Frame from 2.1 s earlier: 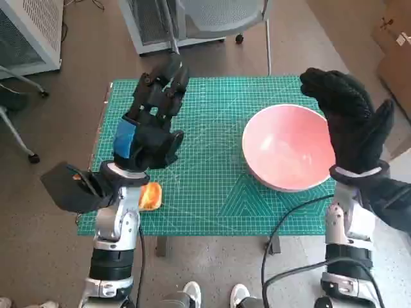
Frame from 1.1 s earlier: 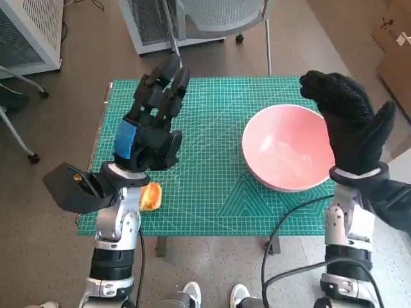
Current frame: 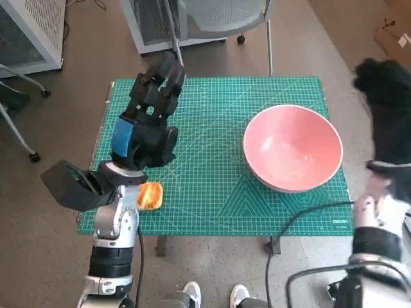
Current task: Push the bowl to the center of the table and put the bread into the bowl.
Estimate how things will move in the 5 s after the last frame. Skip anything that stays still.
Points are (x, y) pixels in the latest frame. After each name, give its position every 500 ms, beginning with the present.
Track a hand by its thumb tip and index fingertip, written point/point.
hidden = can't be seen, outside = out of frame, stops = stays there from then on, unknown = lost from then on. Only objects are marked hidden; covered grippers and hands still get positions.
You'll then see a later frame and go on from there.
pink bowl: (291, 148) (291, 148) (291, 148) (278, 150) (256, 153) (238, 155) (227, 155) stops
left robot hand: (174, 128)/(170, 55) (174, 127)/(168, 54) (172, 126)/(165, 53) (169, 128)/(160, 56) (165, 132)/(154, 62) (163, 137)/(148, 68) (159, 142)/(141, 74) (152, 146)/(130, 80) (158, 149)/(136, 76) (163, 176)/(155, 101) (154, 142)/(127, 139)
right robot hand: (410, 94)/(367, 62) (410, 101)/(380, 79) (395, 109)/(363, 100) (366, 107)/(335, 103) (337, 99)/(307, 97) (314, 90)/(284, 90) (308, 78)/(277, 79) (338, 66)/(302, 61) (392, 70)/(320, 45) (398, 81)/(322, 50) (389, 85)/(315, 57)

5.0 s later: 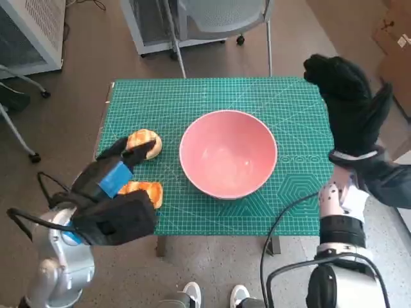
long bread roll: (135, 196) (135, 196) (135, 196) (135, 190) (135, 185) (140, 187) (143, 184) (159, 166) (197, 150) (229, 143) (234, 147)
round bread bun: (143, 145) (143, 145) (143, 145) (144, 142) (144, 138) (145, 136) (146, 135) hidden hidden (146, 135) (146, 135)
left robot hand: (154, 142)/(127, 139) (150, 153)/(123, 150) (145, 164)/(119, 160) (140, 176)/(128, 158) (135, 188)/(138, 156) (137, 199)/(146, 167) (137, 198)/(150, 166) (149, 183)/(169, 146) (185, 167)/(208, 130) (217, 160)/(238, 125) (225, 160)/(243, 122)
right robot hand: (389, 85)/(315, 57) (388, 87)/(315, 58) (388, 89)/(315, 59) (389, 92)/(316, 61) (391, 96)/(317, 64) (395, 95)/(319, 63) (395, 94)/(319, 62) (393, 96)/(318, 64) (394, 96)/(319, 64) (398, 98)/(322, 66) (400, 101)/(325, 68)

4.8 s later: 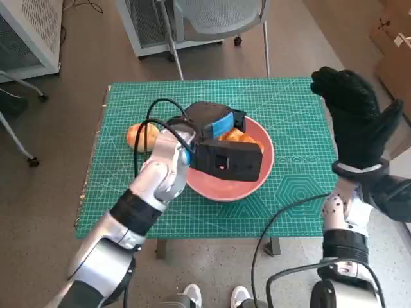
pink bowl: (225, 157) (226, 150) (227, 144) stops
long bread roll: (236, 143) (232, 152) hidden (227, 150) stops
left robot hand: (225, 158)/(243, 126) (225, 161)/(243, 117) (225, 158)/(243, 106) (205, 140)/(219, 81) (165, 119)/(165, 54) (142, 124)/(138, 69) (144, 139)/(143, 89) (151, 153)/(153, 107) (153, 159)/(159, 118) (150, 153)/(158, 118) (147, 146)/(156, 118)
right robot hand: (399, 101)/(324, 69) (400, 100)/(325, 67) (399, 100)/(325, 68) (396, 99)/(322, 68) (394, 99)/(321, 69) (392, 98)/(319, 69) (391, 97)/(319, 68) (392, 96)/(319, 67) (393, 96)/(320, 67) (395, 97)/(321, 67) (396, 97)/(322, 67)

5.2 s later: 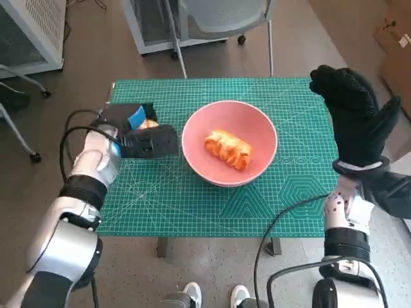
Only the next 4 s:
round bread bun: (145, 131) (175, 102) (216, 117) (241, 142) (243, 147) (247, 149) stops
left robot hand: (146, 144)/(155, 118) (171, 117)/(188, 85) (205, 129)/(230, 99) (227, 152)/(258, 123) (228, 156)/(254, 114) (230, 152)/(244, 92) (205, 124)/(191, 66) (152, 112)/(130, 33) (153, 120)/(139, 44)
right robot hand: (397, 98)/(322, 67) (394, 97)/(320, 67) (392, 97)/(318, 68) (391, 97)/(317, 70) (393, 97)/(318, 69) (391, 96)/(317, 68) (389, 93)/(315, 64) (391, 87)/(315, 55) (385, 74)/(308, 46)

